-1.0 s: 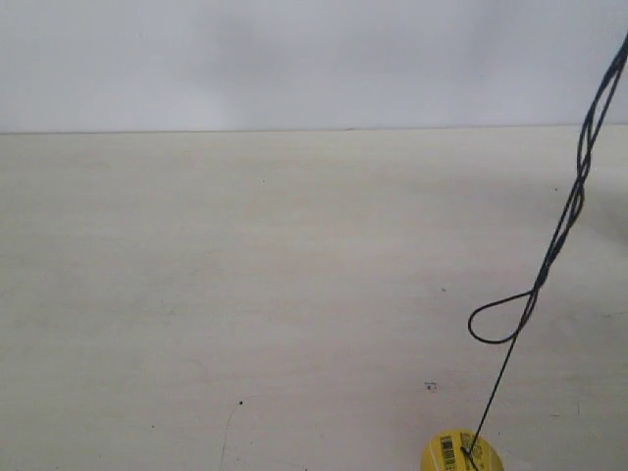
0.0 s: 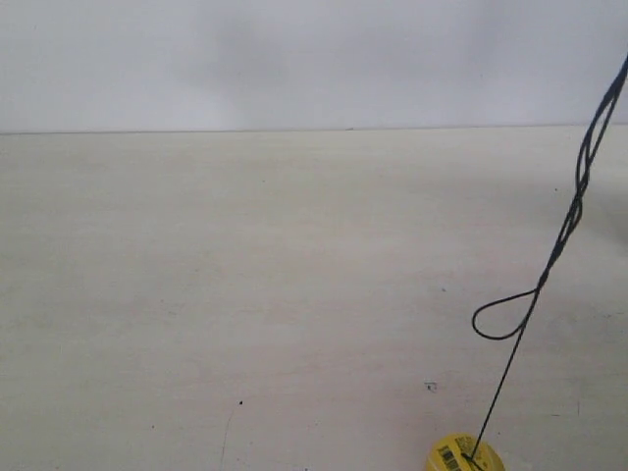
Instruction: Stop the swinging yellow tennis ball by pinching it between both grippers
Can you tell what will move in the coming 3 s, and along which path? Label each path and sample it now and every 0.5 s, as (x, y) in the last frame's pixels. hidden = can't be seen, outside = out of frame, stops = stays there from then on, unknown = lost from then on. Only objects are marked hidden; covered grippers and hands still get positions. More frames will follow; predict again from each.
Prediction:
yellow tennis ball: (466, 469) (446, 469) (464, 469) (461, 469) (457, 469) (468, 469) (457, 469)

